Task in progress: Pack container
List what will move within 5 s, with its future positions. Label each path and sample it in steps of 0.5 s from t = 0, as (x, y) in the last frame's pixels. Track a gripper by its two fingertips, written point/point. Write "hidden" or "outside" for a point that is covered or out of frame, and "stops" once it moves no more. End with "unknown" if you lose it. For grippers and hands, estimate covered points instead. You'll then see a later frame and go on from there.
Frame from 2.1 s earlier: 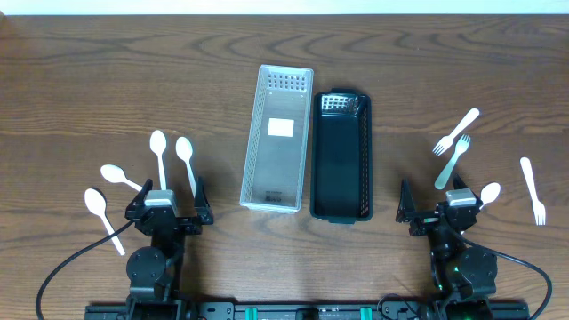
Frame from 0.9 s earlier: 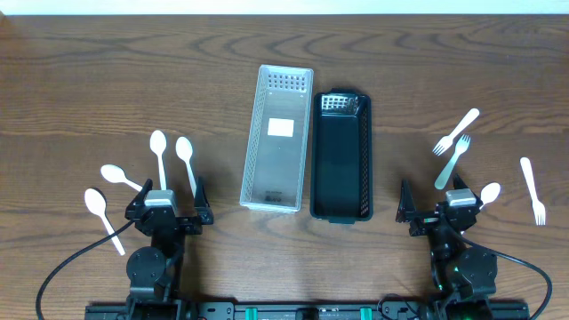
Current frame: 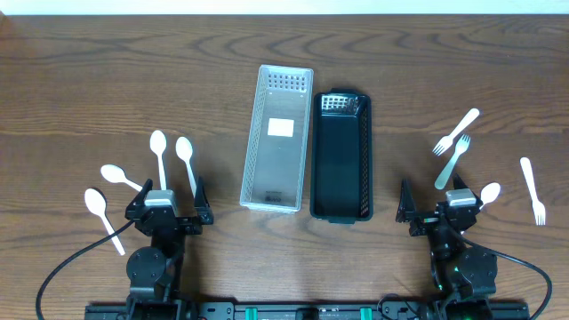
robot's left gripper: (151, 181)/(199, 180) (151, 181)/(199, 180) (154, 193)/(200, 190) (142, 179)/(193, 172) (189, 159)/(208, 156) (249, 175)/(256, 176) (265, 185)/(268, 186) (268, 201)/(271, 202) (269, 201)/(272, 202) (264, 209)/(268, 210) (271, 199)/(274, 200)
robot's right gripper: (405, 181)/(453, 176) (405, 180)/(453, 176) (401, 183)/(446, 179) (400, 177)/(448, 175) (411, 163)/(418, 163) (395, 175)/(395, 175) (397, 181)/(397, 181) stops

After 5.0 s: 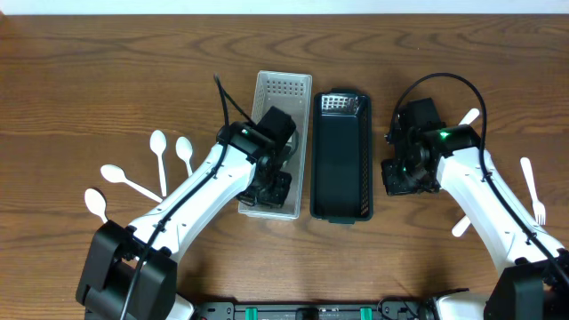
dark green basket: (341, 156) (338, 156) (335, 156) (330, 154) stops
robot's left gripper: (270, 200)/(273, 201) (264, 182)/(266, 183) (223, 154)/(224, 154) (211, 154)/(212, 154) (211, 154)/(212, 154) (188, 147)/(207, 145) (160, 153)/(206, 148) stops
robot's right gripper: (395, 185)/(396, 185) (387, 177)/(388, 177) (373, 173)/(373, 173) (360, 157)/(361, 157) (361, 153)/(363, 153) (407, 126)/(451, 128) (477, 166)/(521, 200) (481, 178)/(518, 209) (463, 178)/(498, 204) (458, 188)/(486, 210) (470, 198)/(474, 201)

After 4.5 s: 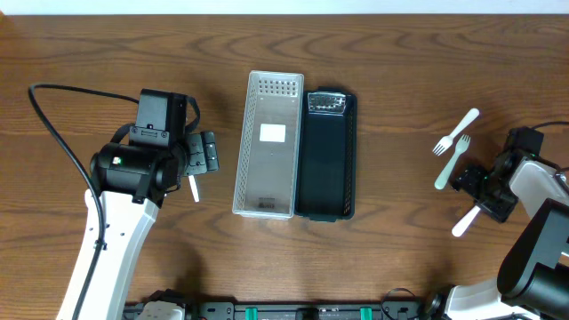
white plastic spoon: (477, 209) (472, 206) (452, 186) (393, 160) (339, 162) (328, 163) stops
robot's right gripper: (458, 188)/(486, 210) (470, 198)/(474, 201) (459, 199)/(462, 201) (381, 147)/(386, 147) (332, 147)/(336, 147) (324, 152)/(335, 155) (371, 98)/(396, 108) (461, 129)/(490, 148) (453, 146)/(480, 163) (449, 146)/(476, 163) (459, 145)/(470, 151)

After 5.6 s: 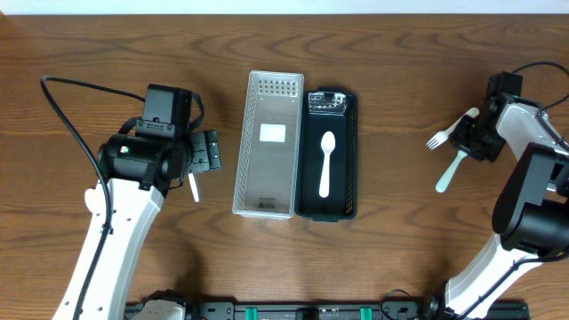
mint green plastic fork: (454, 165) (419, 158) (355, 154) (324, 170) (317, 172) stops
white plastic fork: (453, 129) (453, 129) (453, 129) (453, 129) (453, 129) (453, 129) (453, 129) (453, 129) (452, 128) (452, 128) (398, 124)
robot's right gripper: (460, 148)/(468, 153) (436, 117)/(445, 121) (337, 123)/(346, 124) (318, 144)/(340, 145) (387, 60)/(415, 73) (454, 100)/(476, 123) (436, 122)/(460, 143) (434, 126)/(453, 143) (436, 133)/(449, 144) (438, 135)/(445, 142) (428, 120)/(436, 125)

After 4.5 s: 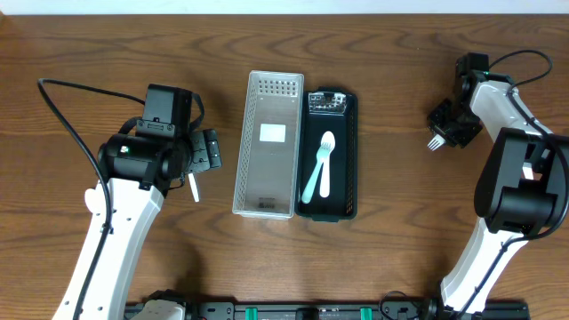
white plastic fork: (452, 128) (398, 124) (344, 119) (336, 141) (342, 151) stops
robot's right gripper: (438, 135)/(445, 142) (428, 120)/(436, 125) (336, 121)/(347, 121) (326, 159)/(339, 159) (321, 157)/(348, 157) (464, 109)/(502, 140) (530, 162)/outside (541, 168)/outside (508, 207)/(550, 208) (515, 210)/(558, 211) (512, 211)/(552, 212)

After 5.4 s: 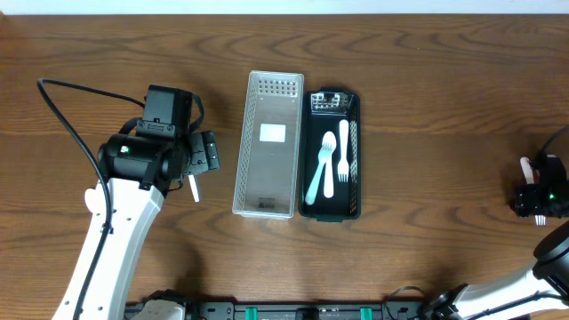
white plastic fork: (533, 191) (530, 191) (527, 191) (526, 191) (531, 189) (485, 160) (405, 114) (334, 140) (312, 163) stops
robot's left gripper: (160, 158)/(206, 151) (160, 158)/(206, 151) (160, 158)/(206, 151) (160, 158)/(206, 151) (160, 158)/(206, 151) (160, 158)/(206, 151) (160, 158)/(206, 151) (160, 160)/(205, 152) (160, 161)/(205, 154) (164, 158)/(209, 152) (167, 171)/(203, 158)
robot's right gripper: (513, 205)/(544, 206) (516, 204)/(538, 205) (519, 205)/(535, 205) (521, 206)/(532, 208) (525, 203)/(534, 205) (510, 179)/(518, 182) (413, 117)/(423, 117) (326, 161)/(335, 160) (315, 172)/(339, 169) (390, 105)/(436, 116) (408, 125)/(452, 136)

